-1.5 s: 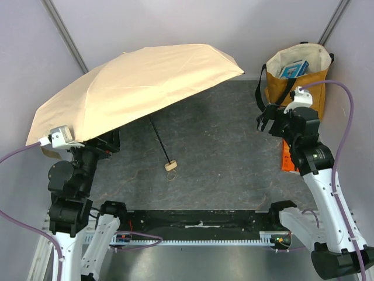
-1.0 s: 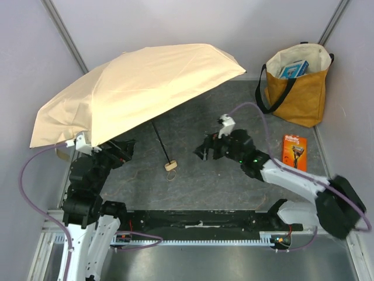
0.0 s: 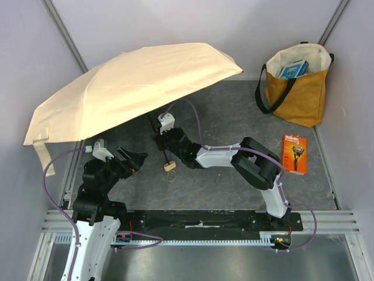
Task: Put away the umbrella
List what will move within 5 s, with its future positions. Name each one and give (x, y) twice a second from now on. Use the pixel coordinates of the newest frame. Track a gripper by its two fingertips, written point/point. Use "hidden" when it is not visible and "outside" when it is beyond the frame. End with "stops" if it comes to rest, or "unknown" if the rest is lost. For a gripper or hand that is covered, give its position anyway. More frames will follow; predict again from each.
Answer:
beige folding umbrella: (132, 95) (149, 83) (167, 71) (188, 65) (180, 69) (177, 81) (183, 97) (186, 106) (199, 82) (201, 72) (196, 75)
robot's left gripper: (135, 160)/(146, 154) (147, 146)/(155, 143) (171, 128)/(171, 130) (194, 131)/(196, 131) (202, 120)/(202, 120) (198, 128)/(198, 128) (199, 133)/(199, 133) (196, 136)/(196, 136) (179, 129)/(188, 130) (206, 135)/(206, 135) (209, 141)/(209, 141)
robot's right gripper: (155, 135)/(155, 135) (165, 119)/(165, 119) (179, 135)/(179, 135) (189, 146)/(189, 146) (185, 149)/(185, 149) (191, 141)/(208, 133) (177, 105)/(192, 102) (177, 101)/(177, 101) (194, 98)/(194, 98) (199, 93)/(199, 93) (199, 103)/(211, 103)

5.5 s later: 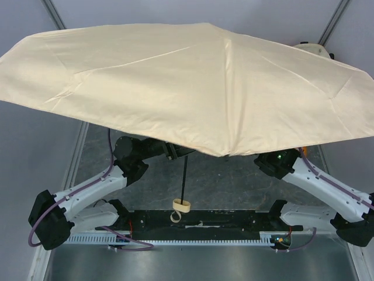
beige folding umbrella: (196, 91) (196, 104) (199, 74) (182, 78) (177, 85) (183, 88) (183, 87) (182, 85) (182, 82) (187, 84) (193, 100)
robot's left gripper: (205, 145)/(205, 145) (205, 151)/(204, 152) (197, 139)/(208, 143) (199, 148)/(199, 148) (206, 149)/(206, 149) (208, 149)/(209, 149) (207, 146)/(207, 146) (206, 147)/(206, 148) (205, 147)/(206, 147) (198, 145)/(198, 145) (199, 158)/(199, 158)
robot's right gripper: (188, 104)/(195, 103) (181, 99)/(182, 99) (188, 91)/(189, 92) (189, 92)/(199, 94) (193, 72)/(194, 79) (189, 63)/(186, 68) (178, 58)/(179, 63) (175, 58)/(178, 63) (176, 59)/(177, 60) (185, 64)/(186, 66) (193, 77)/(194, 79)

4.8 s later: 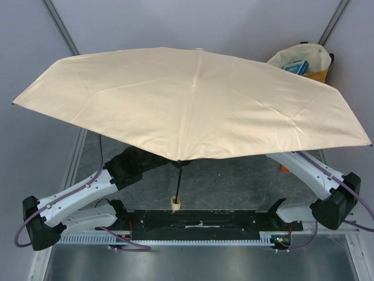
beige folding umbrella: (192, 105) (196, 87) (194, 89) (195, 83) (211, 81) (206, 94) (209, 99) (222, 107) (223, 126) (217, 132) (212, 132)
robot's left gripper: (199, 151)/(199, 151) (199, 153)/(199, 153) (189, 139)/(193, 144) (186, 169)/(189, 170) (193, 165)/(193, 165) (195, 143)/(195, 143) (176, 165)/(179, 168) (132, 131)/(143, 138) (165, 133)/(171, 136) (200, 130)/(200, 133) (139, 136)/(145, 140)
robot's right gripper: (192, 72)/(193, 74) (182, 92)/(183, 92) (181, 99)/(182, 100) (182, 86)/(183, 87) (195, 89)/(196, 90) (182, 124)/(183, 124) (199, 103)/(200, 103) (208, 118)/(208, 116) (211, 128)/(210, 125) (200, 142)/(199, 141) (203, 138)/(202, 137)

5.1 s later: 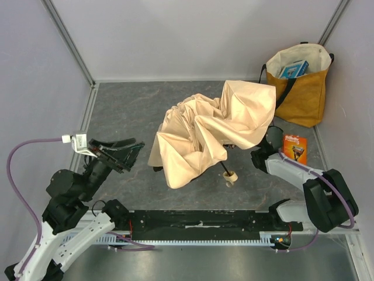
beige folding umbrella: (212, 132) (221, 142) (233, 151) (233, 155) (217, 149) (201, 143) (201, 133) (203, 127) (203, 129) (204, 131) (207, 132)
robot's left gripper: (136, 137)/(144, 140) (149, 137)/(157, 134) (142, 129)/(149, 127) (161, 125)/(164, 124) (192, 122)/(193, 122) (150, 127)/(165, 125) (136, 141)/(149, 139) (159, 137)/(169, 140) (169, 120)/(178, 125) (146, 124)/(153, 126) (182, 117)/(187, 123)
robot's right gripper: (204, 139)/(203, 138) (213, 150)/(211, 148) (222, 157)/(220, 153) (225, 155)/(224, 150) (198, 147)/(197, 145) (204, 133)/(203, 132) (209, 122)/(208, 122) (210, 125)/(209, 124) (211, 129)/(210, 128) (210, 130)/(209, 129) (209, 131)/(208, 130)

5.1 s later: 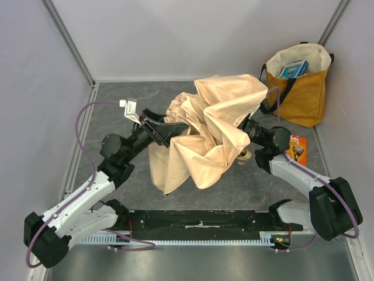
beige folding umbrella: (207, 132) (206, 132) (207, 128) (173, 128) (170, 137) (170, 142) (170, 145) (170, 152) (171, 155) (172, 161) (170, 162)
robot's left gripper: (183, 116)/(188, 123) (194, 109)/(195, 117) (195, 112)/(195, 113) (166, 113)/(167, 114) (166, 123)/(167, 124) (172, 126)/(173, 127) (178, 131)/(178, 132) (183, 144)/(183, 145) (184, 148)/(184, 149) (184, 153)/(184, 154) (148, 132)/(153, 148)
robot's right gripper: (209, 131)/(208, 130) (204, 137)/(203, 136) (206, 139)/(206, 131) (221, 144)/(235, 140) (215, 126)/(225, 110) (191, 139)/(200, 121) (174, 147)/(185, 127) (176, 153)/(182, 134) (172, 159)/(177, 137) (172, 162)/(172, 152) (187, 160)/(187, 160)

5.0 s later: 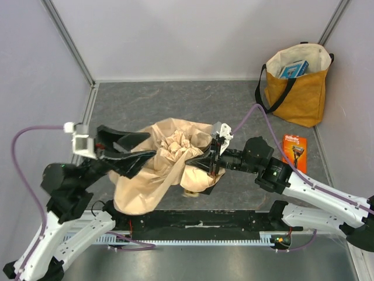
beige folding umbrella: (169, 162) (178, 162) (177, 162) (182, 160) (181, 159) (176, 158) (169, 155) (168, 158) (168, 160) (176, 157) (181, 159)
robot's left gripper: (151, 132)/(156, 148) (143, 130)/(156, 137) (177, 142)/(184, 152) (191, 142)/(191, 143) (183, 141)/(183, 143) (184, 139)/(184, 141) (185, 139)/(185, 141) (183, 139)/(183, 139) (187, 136)/(187, 136) (170, 129)/(178, 140) (137, 130)/(151, 138)
robot's right gripper: (186, 159)/(186, 159) (192, 160)/(192, 160) (191, 160)/(191, 160) (190, 160)/(190, 160) (189, 165)/(200, 148) (182, 162)/(193, 147) (172, 162)/(179, 147) (177, 154)/(180, 148) (175, 153)/(177, 150) (187, 152)/(189, 149) (196, 158)/(197, 154)

